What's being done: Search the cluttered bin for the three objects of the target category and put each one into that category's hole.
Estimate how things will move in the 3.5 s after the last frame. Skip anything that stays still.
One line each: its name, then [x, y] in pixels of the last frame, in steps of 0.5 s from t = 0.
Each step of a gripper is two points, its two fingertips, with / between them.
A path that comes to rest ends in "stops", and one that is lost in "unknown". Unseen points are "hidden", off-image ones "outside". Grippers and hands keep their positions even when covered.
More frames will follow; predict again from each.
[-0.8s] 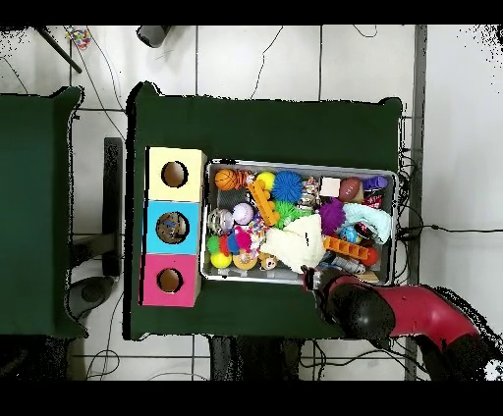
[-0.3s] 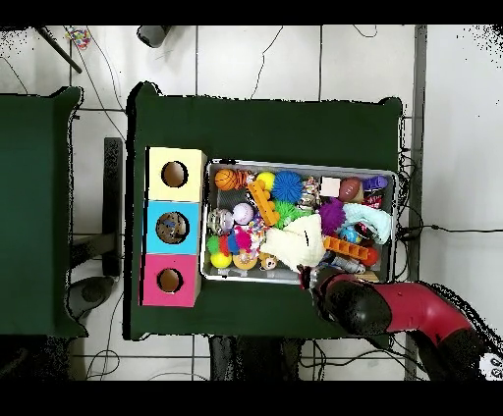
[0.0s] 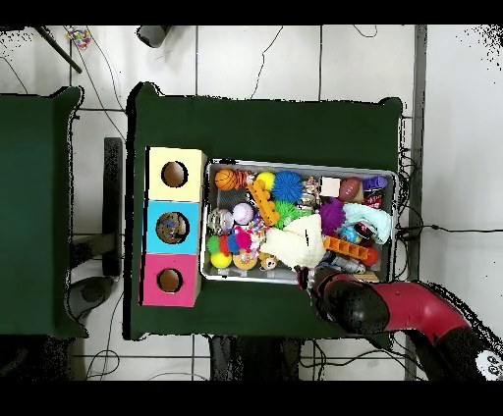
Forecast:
robot gripper: [298, 268]/[310, 268] [302, 269]/[314, 269] [310, 272]/[322, 270] [302, 272]/[315, 271] [294, 267]/[307, 266] [300, 266]/[313, 266] [312, 268]/[324, 268] [304, 268]/[317, 266]

